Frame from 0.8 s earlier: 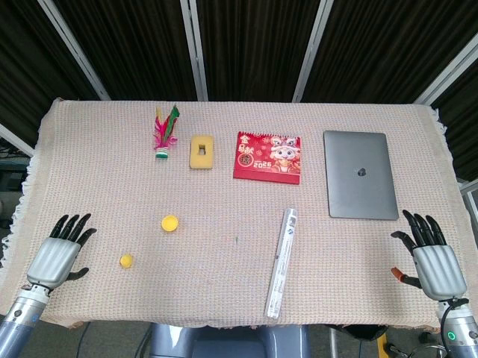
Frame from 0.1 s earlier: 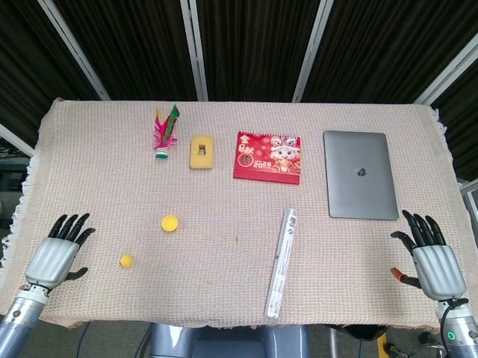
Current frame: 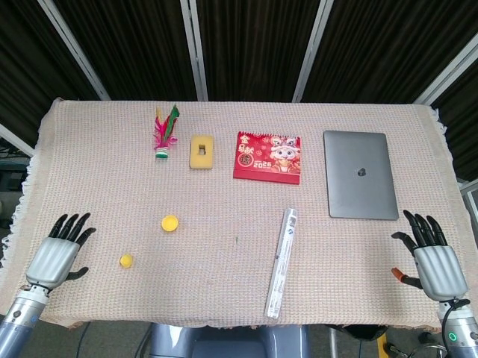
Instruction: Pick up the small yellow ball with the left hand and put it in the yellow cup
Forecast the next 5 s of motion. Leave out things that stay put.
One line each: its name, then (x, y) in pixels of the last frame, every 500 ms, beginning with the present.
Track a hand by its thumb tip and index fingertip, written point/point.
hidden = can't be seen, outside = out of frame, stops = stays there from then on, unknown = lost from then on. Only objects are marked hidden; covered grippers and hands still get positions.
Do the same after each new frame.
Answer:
small yellow ball: (126, 261) (126, 261) (126, 261) (126, 261) (126, 261) (126, 261) (126, 261) (126, 261) (125, 257) (127, 236) (139, 224)
left robot hand: (87, 268)/(96, 229) (89, 268)/(96, 230) (103, 266)/(111, 233) (116, 265)/(126, 238) (122, 268)/(131, 246) (117, 271)/(124, 252) (120, 270)/(125, 253) (123, 268)/(127, 253) (123, 264)/(127, 249) (126, 243)/(129, 229) (138, 230)/(141, 216)

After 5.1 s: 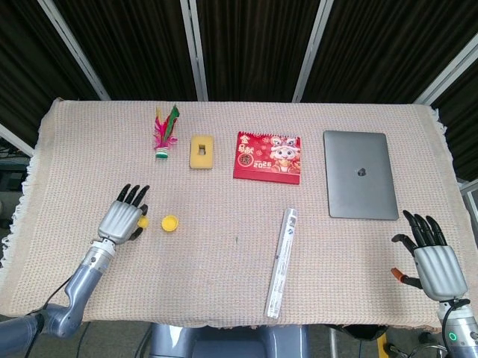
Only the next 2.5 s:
small yellow ball: (142, 222) (149, 219) (164, 220) (167, 223) stops
left robot hand: (141, 228)/(144, 214) (147, 224)/(151, 211) (162, 226)/(166, 212) (165, 229)/(169, 216) (161, 231)/(166, 213) (146, 227)/(159, 198)

